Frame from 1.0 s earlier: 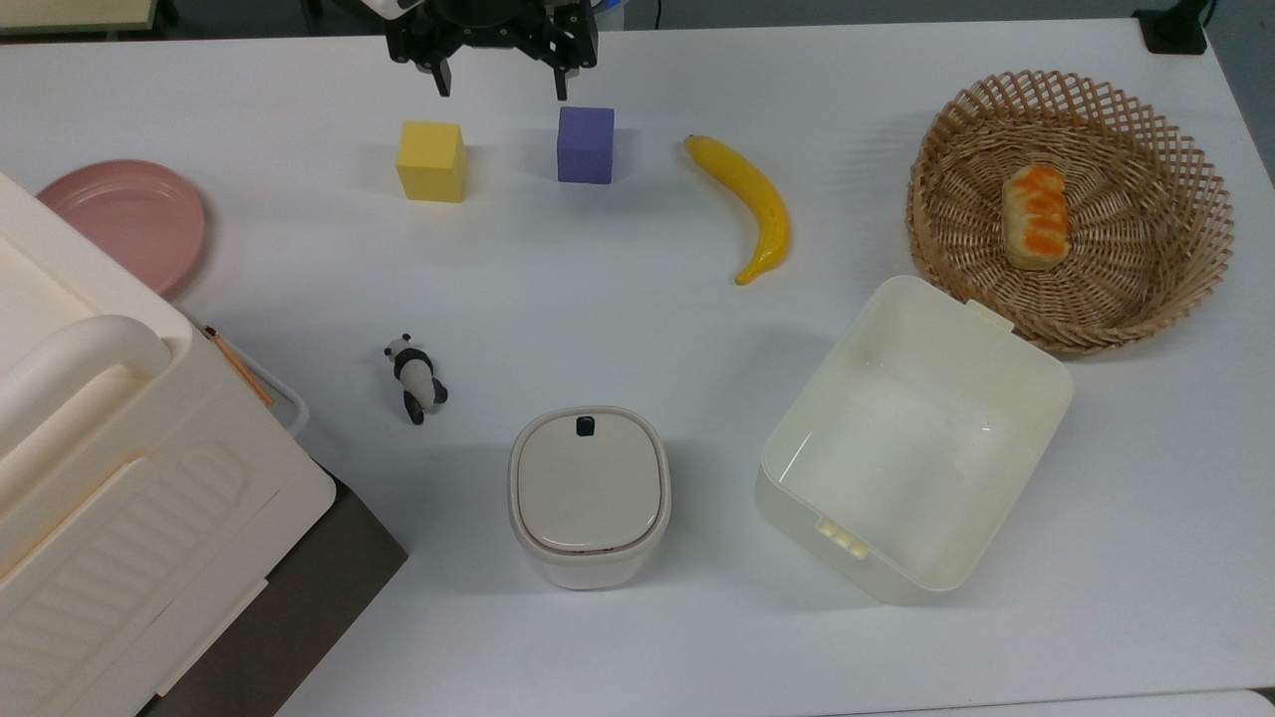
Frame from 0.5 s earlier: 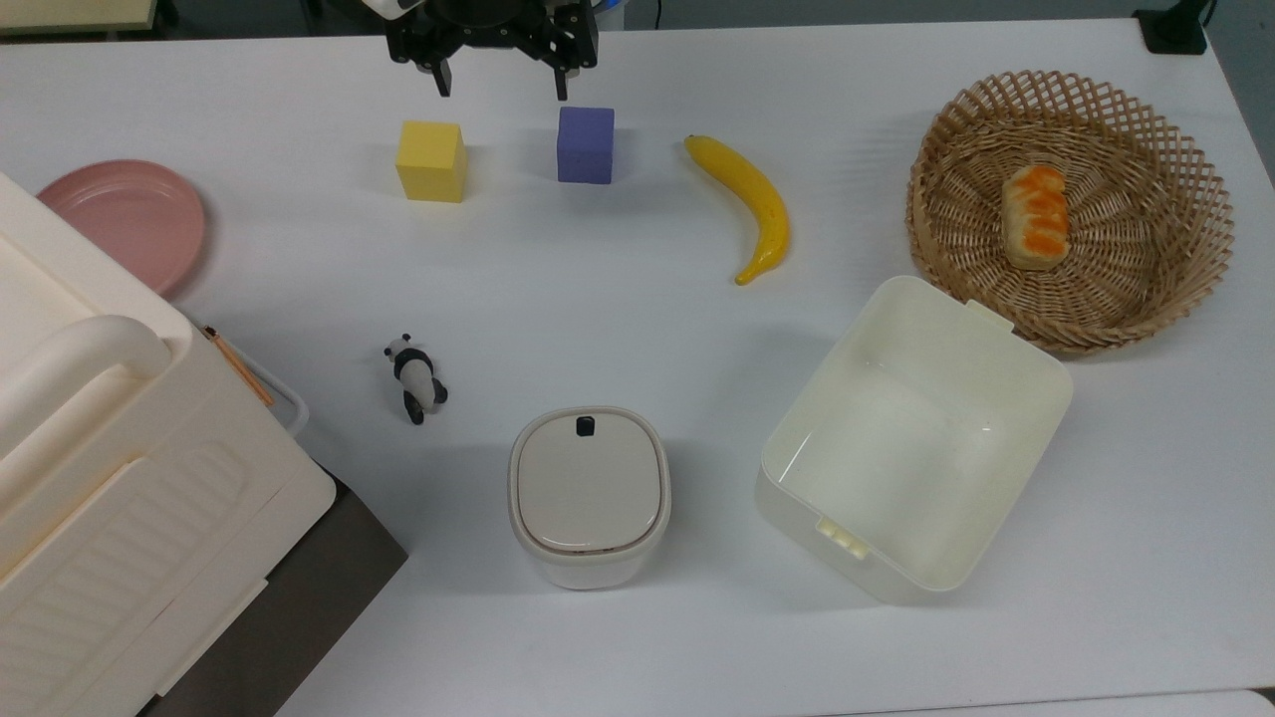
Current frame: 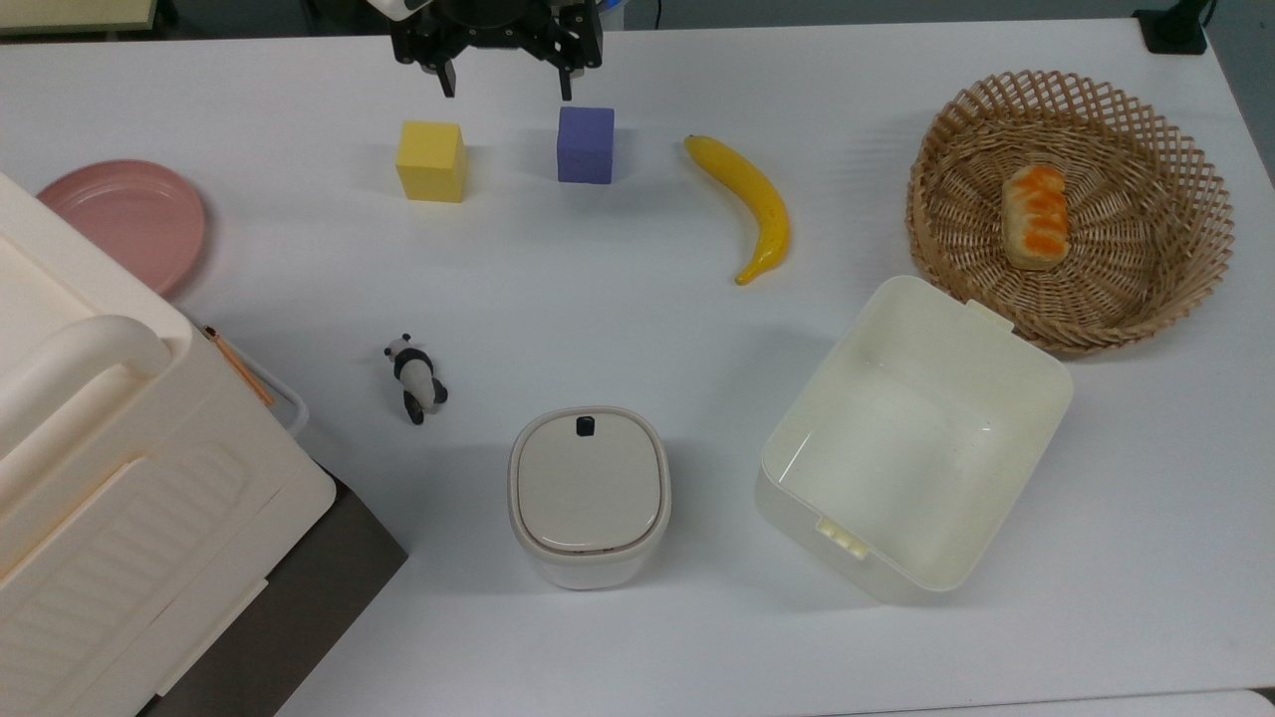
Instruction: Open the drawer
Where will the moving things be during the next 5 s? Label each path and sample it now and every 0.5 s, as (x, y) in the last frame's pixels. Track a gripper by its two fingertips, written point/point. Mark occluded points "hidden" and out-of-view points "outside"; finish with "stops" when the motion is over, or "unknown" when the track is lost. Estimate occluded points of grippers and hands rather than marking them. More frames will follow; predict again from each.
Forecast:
wooden drawer with white handle: (135, 478) (135, 478) (135, 478) (135, 478) (135, 478) (135, 478) (135, 478) (138, 475) (184, 423) (249, 362) (277, 339)
gripper: (456, 91)/(562, 95) (456, 100)/(562, 100) (418, 114)/(520, 84) (343, 182)/(435, 141) (293, 310)/(375, 278) (256, 365)/(320, 342) (238, 388)/(289, 371) (252, 384)/(268, 378) (292, 347)/(307, 340) (380, 260)/(392, 253) (405, 247)/(442, 227)

